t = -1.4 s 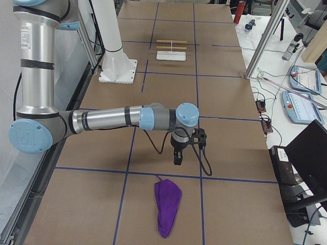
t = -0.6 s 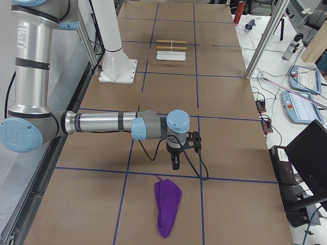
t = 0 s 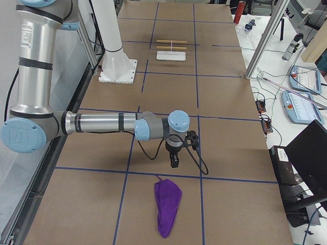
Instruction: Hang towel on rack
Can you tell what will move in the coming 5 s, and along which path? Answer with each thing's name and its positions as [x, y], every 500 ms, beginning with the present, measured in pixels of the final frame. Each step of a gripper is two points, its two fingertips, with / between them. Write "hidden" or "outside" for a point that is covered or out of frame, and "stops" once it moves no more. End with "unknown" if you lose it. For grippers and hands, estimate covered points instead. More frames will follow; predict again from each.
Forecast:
purple towel: [168, 205] [168, 205] [168, 205] [168, 205] [168, 205] [169, 185] [173, 147] [176, 109] [181, 78] [181, 62] [179, 56]
robot's left gripper: outside/[183, 1] outside/[183, 2] outside/[183, 2] outside/[183, 2] outside/[183, 2] outside/[183, 2] [190, 0]/[186, 3] [191, 9]/[188, 11] [189, 21]/[190, 20] [184, 32]/[189, 31] [177, 40]/[185, 39]
robot's right gripper: [170, 149]/[173, 165] [168, 158]/[171, 174] [166, 166]/[169, 181] [164, 172]/[166, 185] [164, 177]/[165, 183] [168, 175]/[168, 175] [177, 137]/[177, 138] [181, 92]/[181, 92] [183, 52]/[183, 53] [182, 33]/[182, 33] [180, 27]/[180, 27]

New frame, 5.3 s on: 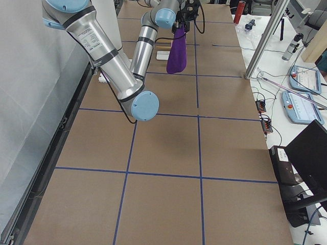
purple towel: [177, 54] [177, 53] [176, 52] [175, 51] [175, 51] [174, 56] [174, 59] [175, 58] [176, 56] [177, 53] [178, 51]
robot's left gripper: [176, 41]/[184, 40] [174, 42]/[182, 41] [173, 42]/[182, 41] [172, 45]/[178, 44] [175, 44]/[175, 44] [176, 44]/[176, 44] [178, 43]/[178, 43] [181, 34]/[181, 34] [178, 28]/[178, 28] [178, 26]/[178, 26] [178, 29]/[179, 29]
robot's right gripper: [180, 26]/[180, 26] [179, 24]/[179, 24] [178, 23]/[178, 23] [177, 22]/[177, 22] [177, 22]/[177, 22] [177, 20]/[176, 29] [184, 30]/[181, 44] [194, 56]/[191, 69] [198, 75]/[196, 88] [196, 84]/[194, 96] [196, 84]/[195, 97]

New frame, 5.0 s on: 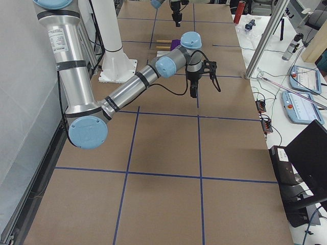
robot's left gripper: [178, 29]/[179, 29] [179, 25]/[182, 26] [188, 9]/[187, 13] outside outside outside outside outside outside outside outside/[180, 2]
robot's right gripper: [196, 84]/[195, 97] [198, 88]/[197, 102] [194, 107]/[196, 121] [184, 136]/[188, 151] [179, 147]/[183, 164] [178, 148]/[181, 165] [178, 147]/[182, 164] [180, 146]/[184, 163] [180, 149]/[184, 166] [177, 154]/[180, 171] [179, 154]/[181, 171]

